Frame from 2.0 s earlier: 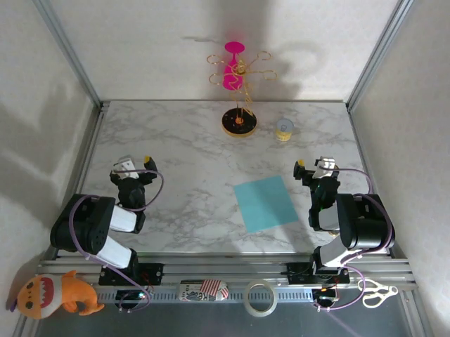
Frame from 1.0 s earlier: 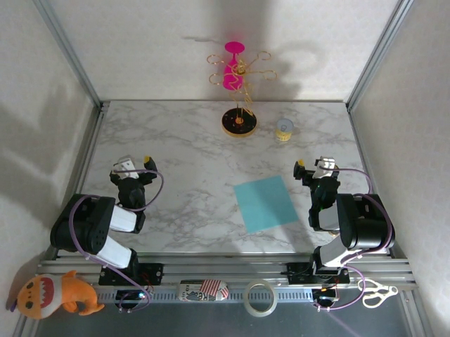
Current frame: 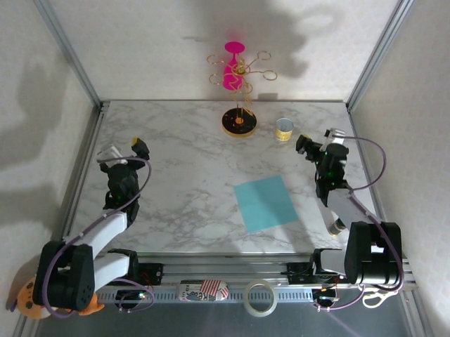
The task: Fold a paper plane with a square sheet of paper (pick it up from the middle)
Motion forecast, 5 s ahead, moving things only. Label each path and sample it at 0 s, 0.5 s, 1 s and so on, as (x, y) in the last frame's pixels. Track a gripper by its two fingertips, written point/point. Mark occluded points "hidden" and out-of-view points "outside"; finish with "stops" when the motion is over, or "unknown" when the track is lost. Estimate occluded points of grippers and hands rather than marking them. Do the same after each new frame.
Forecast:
light blue square paper: (266, 204) (266, 204) (264, 201) (243, 188) (220, 185) (215, 185) (215, 185) (216, 185) (216, 185) (218, 184) (219, 182)
robot's left gripper: (112, 152)/(134, 139) (124, 156)/(141, 141) (131, 155)/(148, 141) (131, 156)/(148, 141) (136, 158)/(153, 143) (178, 163)/(199, 154) (202, 178)/(225, 176) (206, 180)/(226, 181) (206, 180)/(226, 181) (209, 180)/(223, 180) (221, 164)/(227, 162)
robot's right gripper: (304, 137)/(327, 143) (266, 170)/(285, 178) (259, 186)/(276, 196) (240, 168)/(256, 181) (216, 166)/(230, 182) (237, 150)/(251, 166) (271, 153)/(289, 166) (272, 155)/(290, 168) (271, 156)/(289, 169) (271, 157)/(289, 170) (262, 152)/(276, 162)

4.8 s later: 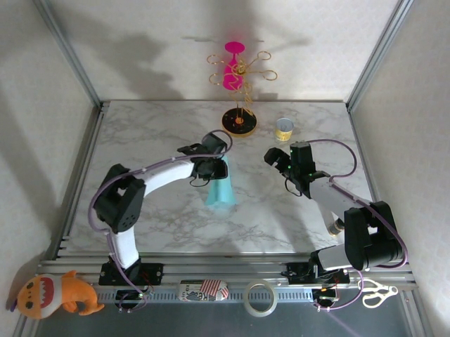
light blue square paper: (220, 183) (218, 182) (216, 182) (216, 182) (214, 182) (212, 182) stops
robot's left gripper: (216, 174)/(224, 173) (219, 170)/(224, 169) (210, 177)/(214, 176) (206, 178)/(213, 177) (197, 181)/(211, 177) (199, 184)/(208, 183) stops
robot's right gripper: (269, 156)/(286, 168) (249, 158)/(259, 165) (224, 176)/(225, 177) (220, 182)/(221, 182) (219, 181)/(220, 182) (224, 174)/(226, 175) (239, 171)/(243, 174) (241, 170)/(244, 173) (238, 170)/(242, 173) (225, 174)/(228, 177) (216, 178)/(218, 179)

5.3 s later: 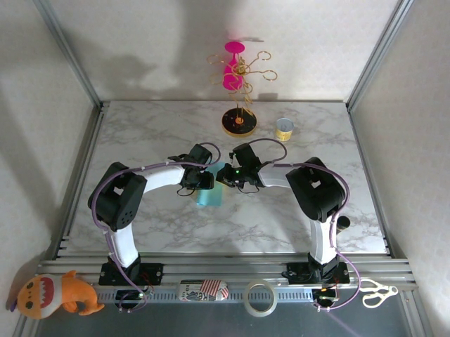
robot's left gripper: (198, 186)/(209, 185) (198, 185)/(209, 184) (199, 163)/(207, 160) (211, 179)/(212, 179) (206, 183)/(207, 182) (189, 185)/(191, 185) (209, 187)/(210, 186) (188, 198)/(190, 198) (208, 188)/(210, 187) (199, 205)/(200, 205) (207, 192)/(207, 192)

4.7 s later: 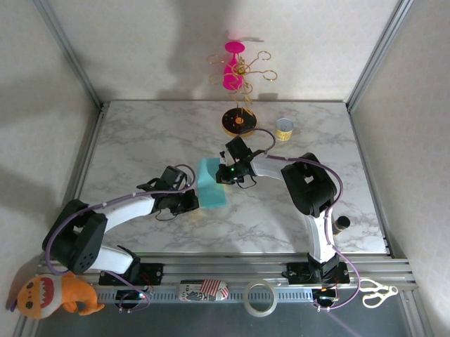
robot's left gripper: (196, 205)/(197, 205) (206, 200)/(206, 200) (196, 199)/(196, 199) (206, 177)/(206, 177) (196, 176)/(196, 176) (203, 169)/(204, 169) (196, 168)/(197, 168) (202, 163)/(203, 163) (198, 165)/(199, 164) (190, 160)/(190, 159) (203, 167)/(204, 167)

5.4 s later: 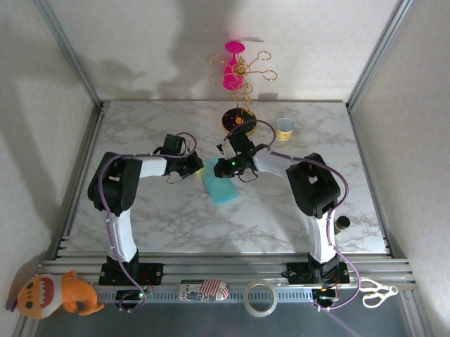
robot's left gripper: (203, 167)/(203, 167) (203, 167)/(203, 167) (203, 167)/(203, 167) (203, 167)/(203, 167) (203, 166)/(204, 166) (188, 154)/(193, 149) (179, 161)/(187, 153) (196, 170)/(204, 162) (213, 171)/(218, 166) (211, 170)/(215, 165) (212, 162)/(216, 158)
robot's right gripper: (215, 175)/(215, 175) (204, 183)/(205, 183) (206, 190)/(206, 190) (212, 200)/(212, 200) (217, 198)/(217, 198) (213, 177)/(216, 176) (212, 176)/(215, 176) (212, 167)/(221, 171) (230, 174)/(239, 179) (229, 177)/(237, 182) (229, 183)/(236, 187)

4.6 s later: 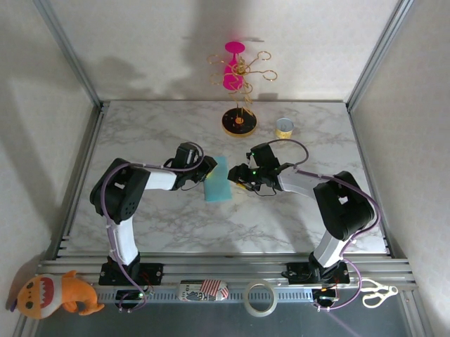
robot's right gripper: (229, 179)/(237, 184) (230, 185)/(236, 189) (229, 190)/(235, 193) (225, 191)/(232, 194) (227, 191)/(234, 194) (229, 190)/(237, 192) (227, 193)/(235, 195) (227, 191)/(232, 193) (228, 189)/(231, 190) (234, 191)/(234, 191) (235, 190)/(236, 190)

